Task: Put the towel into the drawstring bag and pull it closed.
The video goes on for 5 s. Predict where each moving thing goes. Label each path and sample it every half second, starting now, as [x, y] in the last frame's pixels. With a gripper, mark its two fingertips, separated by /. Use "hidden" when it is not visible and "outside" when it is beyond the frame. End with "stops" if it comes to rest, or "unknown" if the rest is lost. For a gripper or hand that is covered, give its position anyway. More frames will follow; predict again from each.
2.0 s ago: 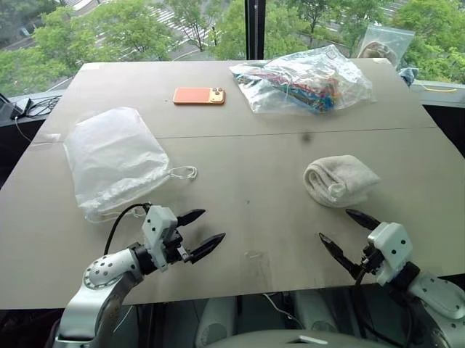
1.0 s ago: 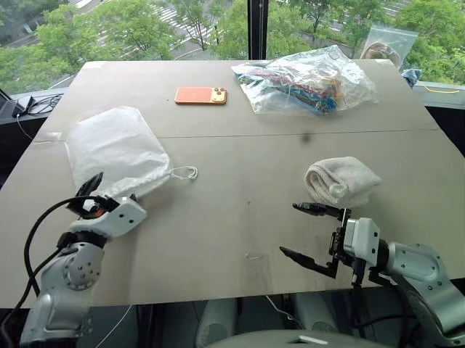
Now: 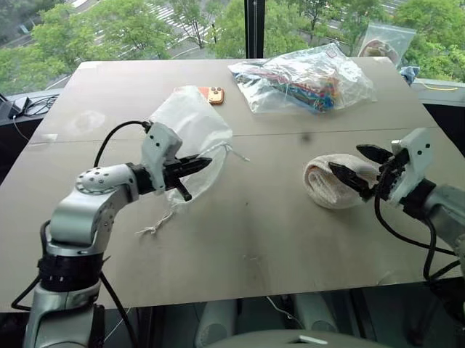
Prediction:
white drawstring bag: [190, 142] [196, 136] [199, 136] [203, 135] [205, 134] [205, 135] [205, 136] [206, 136] [212, 137] [222, 139] [228, 130]
cream folded towel: [340, 181] [335, 178] [339, 185] [337, 191] [342, 195] [345, 222] [346, 229] [346, 233] [333, 229] [311, 222] [267, 202]
left gripper: [211, 159]/[211, 161] [223, 148]/[223, 150] [223, 153]/[223, 155] [228, 151]/[228, 153] [227, 153]/[227, 155] [225, 154]/[225, 156] [227, 155]/[227, 157] [227, 155]/[227, 157] [234, 152]/[234, 154] [244, 149]/[244, 151] [259, 145]/[259, 147]
right gripper: [356, 146]/[328, 162] [341, 172]/[331, 181] [344, 186]/[337, 191] [367, 169]/[357, 184] [348, 156]/[349, 172] [357, 173]/[350, 190] [362, 178]/[350, 196] [353, 198]/[344, 221] [340, 203]/[334, 224] [324, 203]/[318, 215] [280, 189]/[275, 194]

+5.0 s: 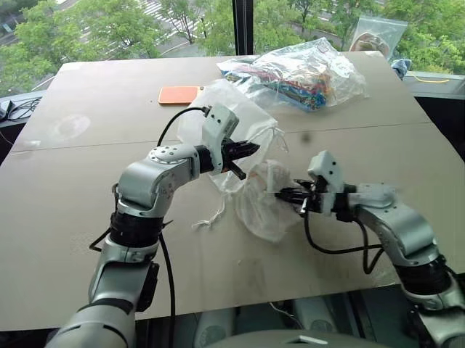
white drawstring bag: [228, 130] [242, 129] [251, 132] [235, 111] [231, 97] [243, 101] [247, 100] [246, 98] [237, 72] [224, 63] [209, 94]
cream folded towel: [267, 202] [247, 204] [247, 201] [254, 179] [256, 158] [247, 152] [247, 149] [248, 149] [246, 136] [255, 111] [246, 130]
left gripper: [259, 145]/[259, 147] [262, 152]/[262, 154] [262, 154]/[263, 157] [256, 157]/[260, 161] [258, 146]/[272, 155] [242, 131]/[256, 142] [225, 129]/[238, 144] [233, 131]/[237, 136] [241, 136]/[242, 139] [256, 135]/[257, 138] [273, 134]/[275, 137]
right gripper: [280, 189]/[275, 194] [264, 184]/[256, 194] [264, 182]/[256, 192] [269, 170]/[264, 174] [269, 150]/[264, 154] [258, 146]/[254, 152] [259, 142]/[255, 149] [259, 141]/[256, 149] [254, 133]/[251, 139] [268, 113]/[264, 118] [258, 126]/[254, 130]

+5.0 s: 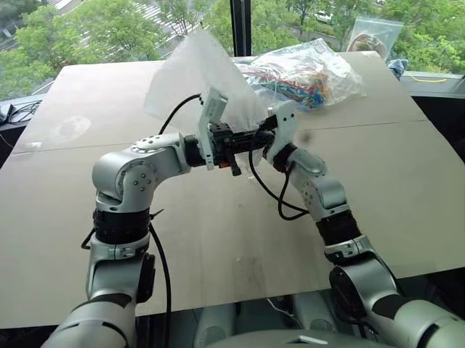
white drawstring bag: [209, 94] [217, 163] [214, 161] [219, 158] [218, 156] [225, 153] [248, 141] [252, 142] [251, 142] [251, 141] [266, 85]
cream folded towel: [246, 130] [238, 153] [229, 158] [223, 159] [222, 158] [228, 155] [248, 145] [254, 146] [253, 146] [252, 145] [269, 103]
left gripper: [273, 134]/[275, 137] [254, 128]/[254, 130] [242, 137]/[243, 139] [241, 152]/[243, 155] [240, 149]/[242, 152] [242, 142]/[244, 146] [241, 136]/[245, 149] [219, 180]/[229, 199] [242, 179]/[251, 202] [243, 180]/[245, 186] [211, 73]/[213, 75]
right gripper: [258, 126]/[254, 130] [278, 133]/[267, 141] [294, 144]/[273, 159] [289, 150]/[269, 166] [288, 141]/[271, 154] [288, 140]/[286, 143] [310, 134]/[308, 138] [304, 138]/[302, 142] [306, 141]/[303, 144] [306, 139]/[304, 142] [341, 44]/[338, 48]

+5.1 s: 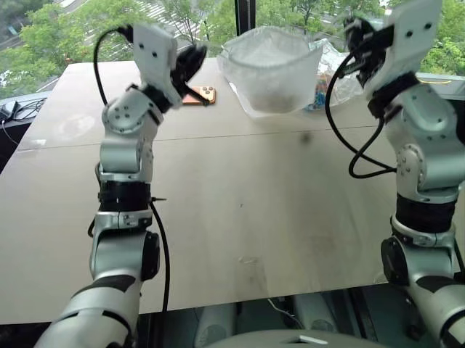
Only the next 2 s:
white drawstring bag: [270, 71] [266, 52] [264, 62] [280, 117] [280, 116]
cream folded towel: [273, 93] [272, 83] [268, 89] [280, 130] [280, 130]
left gripper: [203, 46]/[206, 48] [156, 20]/[160, 21] [141, 51]/[144, 52] [204, 152]/[211, 156] [182, 185]/[203, 199]
right gripper: [350, 20]/[347, 24] outside outside [345, 147]/[336, 153] [353, 203]/[328, 222]

